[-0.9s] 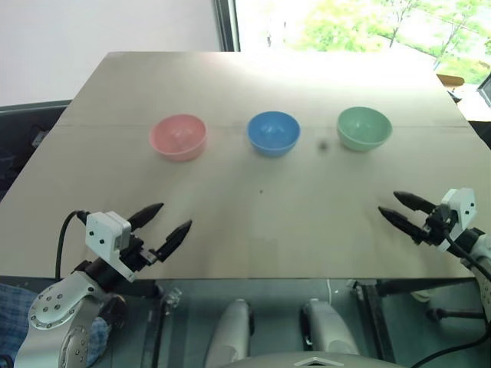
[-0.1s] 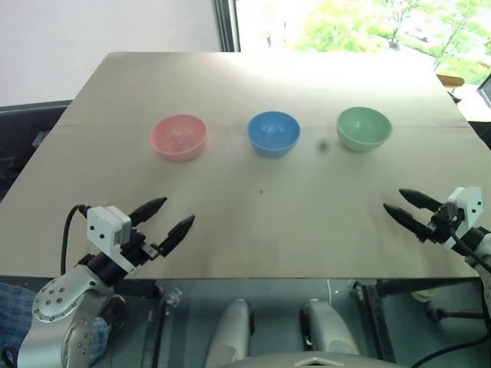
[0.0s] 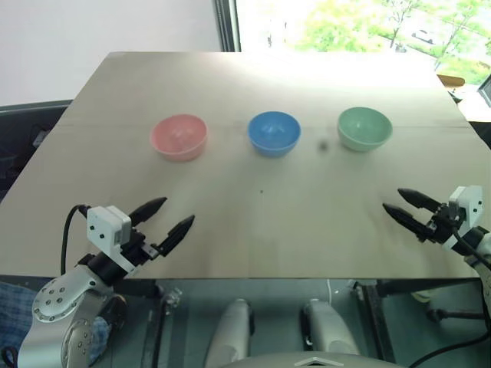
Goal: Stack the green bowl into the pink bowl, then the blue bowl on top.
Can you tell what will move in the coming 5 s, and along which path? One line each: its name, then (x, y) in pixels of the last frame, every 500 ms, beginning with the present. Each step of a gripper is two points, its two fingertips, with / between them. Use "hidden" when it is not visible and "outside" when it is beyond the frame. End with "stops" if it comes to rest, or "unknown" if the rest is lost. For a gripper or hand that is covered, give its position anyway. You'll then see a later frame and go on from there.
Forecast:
pink bowl: (179, 137) (179, 137) (179, 137) (180, 136) (181, 136) (208, 148) (242, 163) (261, 181) (263, 182) stops
blue bowl: (274, 133) (274, 133) (274, 133) (274, 133) (274, 133) (278, 133) (283, 132) stops
left gripper: (167, 198)/(195, 215) (165, 190)/(193, 203) (163, 149)/(192, 169) (168, 148)/(191, 166) (173, 146)/(189, 163) (203, 160)/(214, 176) (237, 177)/(244, 193) (249, 193)/(254, 209) (226, 182)/(235, 204) (203, 171)/(216, 199) (176, 182)/(191, 211)
right gripper: (397, 189)/(382, 203) (371, 173)/(359, 192) (364, 173)/(352, 192) (364, 170)/(351, 189) (364, 168)/(350, 186) (363, 168)/(348, 186) (362, 168)/(347, 186) (361, 169)/(347, 187) (363, 168)/(350, 185) (366, 166)/(352, 184) (365, 148)/(354, 168)

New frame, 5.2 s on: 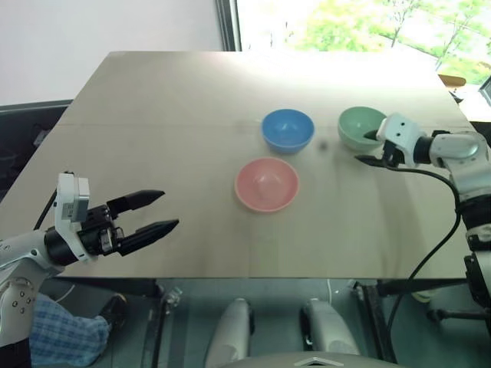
green bowl: (364, 129) (361, 128) (330, 135) (288, 147) (260, 166) (264, 182) stops
blue bowl: (285, 131) (285, 131) (285, 131) (285, 131) (285, 131) (285, 131) (285, 131) (282, 119) (276, 100) (271, 80) (264, 152)
left gripper: (165, 192)/(180, 221) (166, 185)/(181, 218) (170, 173)/(185, 206) (175, 170)/(190, 203) (179, 167)/(193, 201) (177, 164)/(193, 195) (162, 154)/(184, 182) (156, 150)/(180, 177) (162, 153)/(185, 180) (167, 155)/(189, 183) (179, 156)/(197, 182)
right gripper: (364, 136)/(354, 157) (354, 141)/(348, 157) (328, 153)/(323, 168) (297, 166)/(289, 184) (264, 172)/(261, 193) (274, 137)/(273, 158) (285, 128)/(281, 144) (281, 127)/(276, 141) (276, 118)/(271, 132) (271, 109)/(266, 123) (271, 167)/(269, 183)

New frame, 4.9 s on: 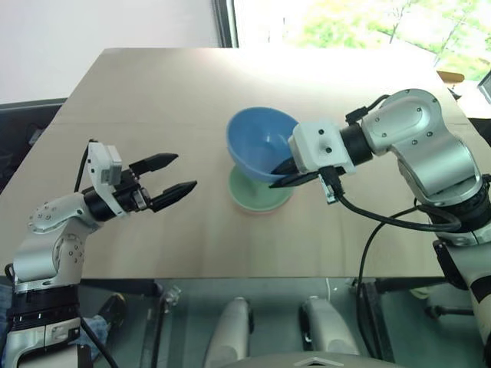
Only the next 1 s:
blue bowl: (265, 145) (261, 180) (261, 180)
left gripper: (179, 156)/(197, 182) (180, 159)/(198, 183) (163, 187)/(185, 208)
right gripper: (271, 173)/(269, 187) (272, 146)/(273, 169) (368, 179)/(364, 192)

